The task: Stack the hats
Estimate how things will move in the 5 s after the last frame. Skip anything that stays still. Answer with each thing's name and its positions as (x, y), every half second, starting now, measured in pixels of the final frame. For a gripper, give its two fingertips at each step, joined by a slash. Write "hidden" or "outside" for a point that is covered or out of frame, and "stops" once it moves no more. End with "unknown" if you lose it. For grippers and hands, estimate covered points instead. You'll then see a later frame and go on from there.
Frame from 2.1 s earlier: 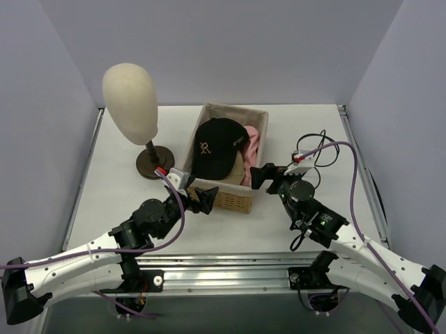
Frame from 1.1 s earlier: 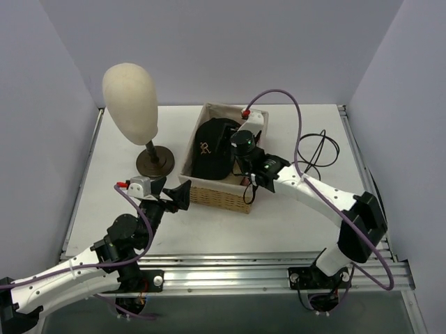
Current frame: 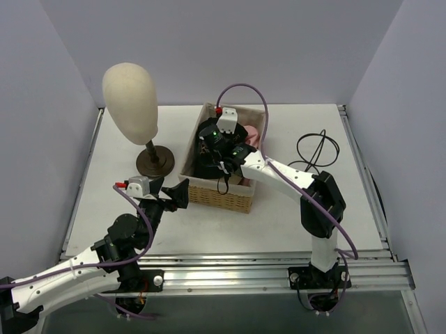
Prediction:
black baseball cap: (217, 147) (217, 147) (217, 148) (217, 148) (217, 147) (237, 124) (279, 110) (321, 125) (318, 142) (315, 155) (315, 160)
robot's left gripper: (164, 177)/(187, 179) (165, 177)/(189, 179) (165, 177)/(188, 178) (165, 177)/(189, 179) (166, 177)/(189, 179) (166, 177)/(190, 179) (167, 177)/(191, 179) (173, 178)/(197, 182) stops
robot's right gripper: (215, 142)/(220, 142) (218, 133)/(220, 133) (212, 131)/(229, 132) (217, 133)/(226, 132) (219, 132)/(222, 131) (228, 115)/(230, 114) (273, 94)/(276, 93) (330, 108)/(333, 108) (336, 131)/(338, 131) (335, 142)/(339, 143) (339, 139)/(346, 142)

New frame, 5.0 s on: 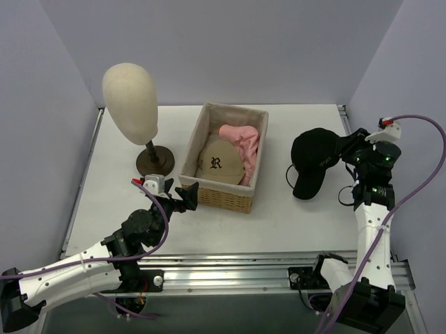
robot's right gripper: (339, 139)/(346, 142) (335, 149)/(343, 154) (334, 152)/(337, 154) (349, 158)/(350, 160) (345, 165)/(346, 166) (351, 159)/(356, 165) (353, 144)/(363, 153) (321, 136)/(333, 143) (251, 130)/(265, 132) (220, 142)/(234, 140) (235, 133)/(249, 133)

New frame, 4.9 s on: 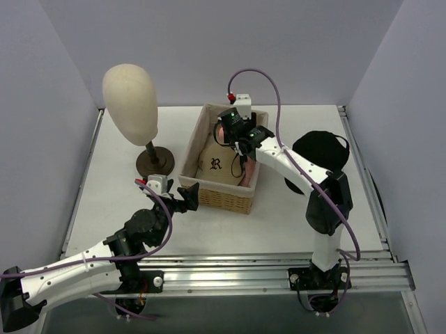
pink bucket hat: (242, 148) (242, 148) (242, 147) (237, 109) (234, 133) (238, 144) (239, 135) (235, 126) (228, 117) (211, 109) (190, 90)
orange bucket hat: hidden hidden hidden (231, 113) (227, 140) (224, 157) (225, 157) (225, 158) stops
robot's left gripper: (173, 178)/(197, 182) (173, 178)/(197, 182) (173, 178)/(198, 182) (175, 179)/(200, 182) (179, 165)/(204, 170) (183, 142)/(203, 144) (199, 126)/(215, 131) (205, 115)/(222, 120) (193, 99)/(212, 104) (181, 90)/(197, 95) (172, 75)/(172, 75)
robot's right gripper: (233, 134)/(247, 133) (237, 140)/(249, 139) (242, 135)/(244, 134) (246, 102)/(249, 102) (241, 112)/(243, 112) (248, 132)/(250, 132) (251, 120)/(253, 120) (239, 106)/(241, 105) (236, 96)/(239, 95) (218, 83)/(221, 82) (204, 72)/(206, 71)

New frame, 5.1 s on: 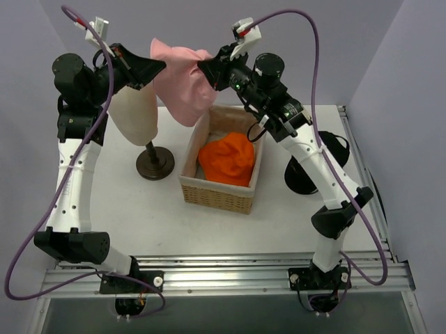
pink bucket hat: (183, 81) (156, 89) (133, 81) (127, 86) (129, 94) stops
robot's left gripper: (164, 62)/(164, 62) (128, 71)/(128, 71) (95, 71)/(95, 71) (95, 89)/(95, 89) (101, 106)/(101, 106) (103, 114)/(104, 108) (96, 119)/(101, 109) (97, 114)/(97, 113) (100, 118)/(100, 117) (88, 126)/(94, 110) (125, 124)/(145, 116)
robot's right gripper: (198, 63)/(200, 62) (166, 73)/(168, 72) (172, 76)/(180, 72) (178, 87)/(190, 81) (179, 95)/(192, 88) (178, 93)/(191, 87) (179, 98)/(191, 92) (182, 101)/(194, 95) (183, 103)/(196, 97) (207, 105)/(220, 101) (228, 131)/(242, 130)

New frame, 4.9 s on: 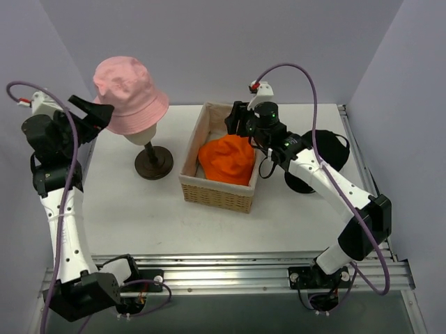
orange bucket hat: (227, 160) (227, 160) (227, 160) (228, 158) (229, 133) (237, 104) (242, 98) (240, 95) (225, 84) (178, 70) (152, 74)
robot's left gripper: (96, 120)/(112, 107) (149, 139)/(170, 139) (158, 153)/(177, 156) (171, 156)/(186, 157) (181, 147)/(195, 147) (189, 116)/(202, 114) (196, 102)/(206, 100) (207, 97)/(213, 94) (192, 69)/(192, 69) (140, 60)/(140, 60) (111, 63)/(111, 63)
robot's right gripper: (225, 121)/(239, 120) (228, 146)/(242, 144) (229, 152)/(243, 148) (235, 151)/(242, 149) (236, 115)/(238, 114) (247, 75)/(250, 75) (253, 70)/(255, 69) (254, 66)/(257, 66) (242, 50)/(245, 50) (189, 49)/(192, 48) (170, 45)/(172, 44)

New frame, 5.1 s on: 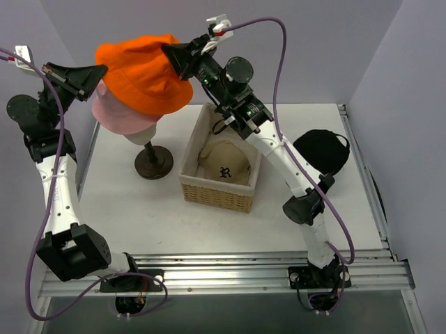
orange bucket hat: (145, 74) (131, 77) (126, 76) (124, 80) (126, 97) (126, 96) (126, 96) (126, 97) (122, 92) (121, 86) (123, 83)
robot's left gripper: (104, 66)/(104, 66) (89, 71)/(89, 71) (90, 80)/(90, 80) (90, 92)/(90, 92) (90, 94)/(90, 94) (91, 94)/(91, 94) (93, 93)/(93, 93) (93, 93)/(93, 93) (90, 88)/(90, 88) (88, 83)/(88, 83) (86, 82)/(86, 82)
robot's right gripper: (162, 47)/(164, 46) (145, 60)/(156, 54) (153, 84)/(170, 75) (161, 85)/(179, 76) (171, 59)/(182, 56) (165, 78)/(172, 76) (164, 88)/(169, 87) (162, 96)/(166, 95) (159, 96)/(161, 95) (156, 80)/(156, 79) (162, 70)/(163, 70)

